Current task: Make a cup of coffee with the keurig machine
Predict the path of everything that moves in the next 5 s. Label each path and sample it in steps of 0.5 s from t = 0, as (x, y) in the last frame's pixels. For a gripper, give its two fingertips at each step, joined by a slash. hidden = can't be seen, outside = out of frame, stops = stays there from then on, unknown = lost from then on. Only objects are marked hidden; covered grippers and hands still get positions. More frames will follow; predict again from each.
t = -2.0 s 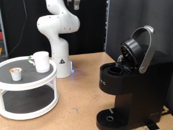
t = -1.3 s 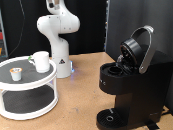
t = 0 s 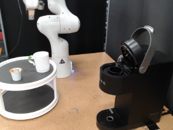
gripper: (34, 18)/(32, 13) (25, 20)/(24, 17) (16, 22)/(16, 18) (18, 37)/(16, 33) (18, 53)/(18, 48) (16, 60)/(17, 53) (15, 64)/(16, 57) (15, 69)/(15, 62) (15, 72)/(15, 65) (17, 73)/(17, 66) (17, 74)/(17, 69)

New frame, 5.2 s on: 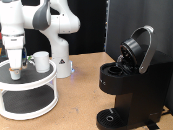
white coffee pod with orange rim: (15, 73) (15, 63) (20, 59) (38, 58) (49, 57) (66, 54) (71, 52) (78, 50) (85, 48) (92, 47) (100, 49)
gripper: (17, 74)/(17, 69) (16, 70)/(16, 66) (16, 56)/(15, 54) (26, 58)/(26, 56) (43, 55)/(44, 53) (56, 54)/(56, 52) (67, 52)/(66, 50) (76, 48)/(74, 45) (86, 42)/(83, 41) (89, 43)/(86, 41) (103, 44)/(100, 42)

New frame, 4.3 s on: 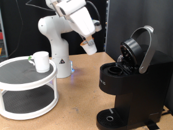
white coffee pod with orange rim: (89, 47) (97, 49) (105, 51) (114, 53) (113, 59) (113, 64) (114, 67) (115, 70) stops
gripper: (89, 42)/(86, 40) (94, 45)/(91, 42) (112, 43)/(107, 41) (116, 47)/(111, 44) (115, 53)/(110, 50) (115, 59)/(110, 56) (116, 63)/(111, 60) (117, 66)/(112, 63) (119, 68)/(110, 62) (117, 61)/(107, 56) (113, 58)/(105, 53)

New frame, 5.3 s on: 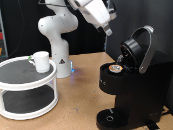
black Keurig lid with silver handle: (137, 50) (137, 50) (137, 50) (137, 50) (137, 50) (137, 50) (137, 50) (135, 51) (131, 52) (128, 53) (126, 57)
gripper: (110, 48)/(103, 43) (107, 31)/(100, 29) (112, 31)/(104, 28) (133, 26)/(122, 24) (143, 21)/(130, 19) (153, 20)/(141, 19) (155, 21)/(151, 21) (150, 28)/(150, 28) (147, 26)/(147, 26) (137, 26)/(137, 26) (122, 31)/(122, 31)

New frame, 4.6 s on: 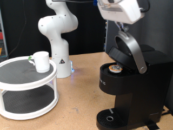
black Keurig lid with silver handle: (127, 53) (125, 58) (123, 62) (122, 65) stops
gripper: (135, 26)/(135, 26) (118, 34)/(118, 34) (107, 44)/(107, 44) (102, 54)/(102, 54) (100, 59)/(100, 59) (100, 59)/(100, 59) (107, 51)/(107, 51) (110, 38)/(110, 38) (95, 37)/(95, 37) (96, 35)/(96, 35) (93, 43)/(93, 43)

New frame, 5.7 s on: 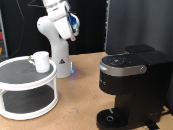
gripper: (82, 43)/(82, 43) (70, 37)/(70, 37) (67, 36)/(67, 36) (61, 30)/(61, 30) (55, 32)/(55, 32) (48, 30)/(49, 30) (43, 33)/(43, 33) (37, 30)/(37, 30) (33, 28)/(33, 28) (34, 34)/(34, 34) (32, 42)/(32, 42)

